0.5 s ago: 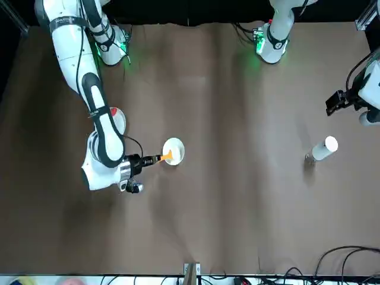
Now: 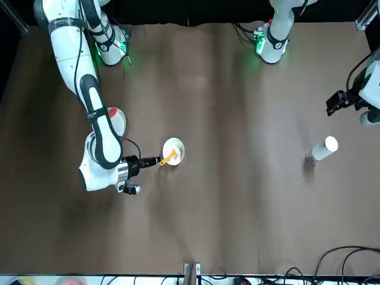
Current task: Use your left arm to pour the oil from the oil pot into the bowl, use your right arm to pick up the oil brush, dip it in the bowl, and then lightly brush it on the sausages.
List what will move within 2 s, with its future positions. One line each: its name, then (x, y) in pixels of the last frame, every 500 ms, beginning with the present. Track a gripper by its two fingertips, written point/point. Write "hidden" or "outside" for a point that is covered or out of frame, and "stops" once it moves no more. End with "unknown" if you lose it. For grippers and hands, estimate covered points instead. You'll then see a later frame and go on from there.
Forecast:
left gripper: (161, 160)/(160, 158) (142, 159)/(142, 156) (115, 151)/(113, 145) (85, 133)/(80, 124) (75, 117)/(70, 104)

